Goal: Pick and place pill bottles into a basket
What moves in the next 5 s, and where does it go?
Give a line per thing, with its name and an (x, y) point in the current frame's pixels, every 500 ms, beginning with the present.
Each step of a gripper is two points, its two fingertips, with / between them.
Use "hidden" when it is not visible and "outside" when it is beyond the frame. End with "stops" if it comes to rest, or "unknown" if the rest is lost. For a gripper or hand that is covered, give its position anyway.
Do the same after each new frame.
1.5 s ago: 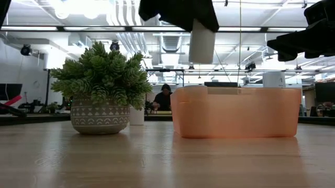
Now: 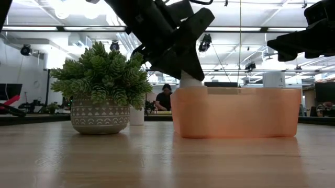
robot's left gripper: (191, 74)/(201, 72) (190, 80)/(200, 77) (189, 80)/(200, 77) (189, 80)/(201, 77) (188, 80)/(203, 76) (188, 80)/(203, 76) (205, 76)/(219, 67) (202, 59)/(214, 50) (206, 70)/(217, 62) (212, 89)/(225, 83) (201, 100)/(213, 97)

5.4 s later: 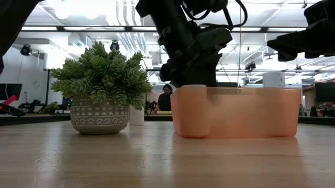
white pill bottle: hidden hidden hidden hidden hidden hidden hidden (204, 78) (220, 47) (241, 5) hidden
white pill bottle: (195, 111) (195, 111) (186, 110) (180, 109) (180, 110) (180, 110) stops
translucent orange basket: (236, 112) (236, 112) (229, 112) (223, 111) stops
robot's left gripper: (203, 99)/(215, 96) (207, 99)/(219, 95) (203, 104)/(215, 101) (207, 121)/(219, 120) (209, 114)/(222, 112) (203, 114)/(214, 113) (209, 105)/(219, 103) (212, 89)/(222, 86) (232, 32)/(244, 28) outside outside

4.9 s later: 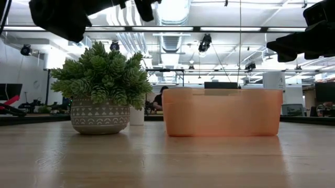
robot's right gripper: (275, 42)/(267, 45) (275, 43)/(267, 46) (275, 43)/(267, 46) (273, 26)/(265, 34) outside/(279, 4) outside outside outside outside outside outside

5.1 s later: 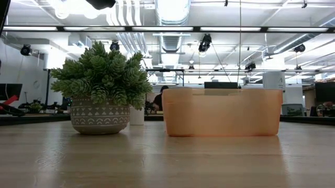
white pill bottle: hidden hidden hidden hidden hidden hidden hidden (202, 2) (207, 17) (213, 44) (213, 61)
robot's right gripper: outside outside outside outside outside outside outside (208, 2)/outside (220, 17)/(214, 11) (227, 41)/(216, 35) (231, 54)/(217, 49)

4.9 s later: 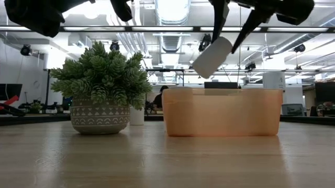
white pill bottle: (213, 57) (217, 73) (224, 96) (225, 106) (226, 107) (226, 109) (226, 110) stops
robot's right gripper: (229, 51)/(215, 46) (235, 64)/(219, 60) (237, 83)/(221, 81) (235, 90)/(219, 89) (238, 90)/(217, 89) (238, 90)/(216, 89) (231, 85)/(210, 82) (223, 52)/(207, 46) (198, 1)/(199, 6) (205, 13)/(206, 18) (211, 39)/(212, 41)

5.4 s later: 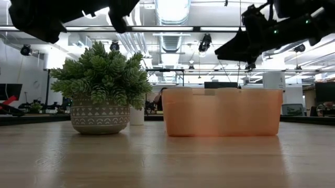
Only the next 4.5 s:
white pill bottle: hidden hidden hidden hidden hidden hidden (215, 98) (226, 78) (225, 70) (215, 81)
robot's right gripper: (214, 53)/(216, 57) (215, 75)/(220, 77) (212, 88)/(216, 90) (210, 100)/(215, 101) (212, 104)/(217, 104) (214, 106)/(217, 106) (211, 92)/(212, 93) (225, 59)/(221, 64) (224, 50)/(216, 55) (216, 67)/(208, 70)

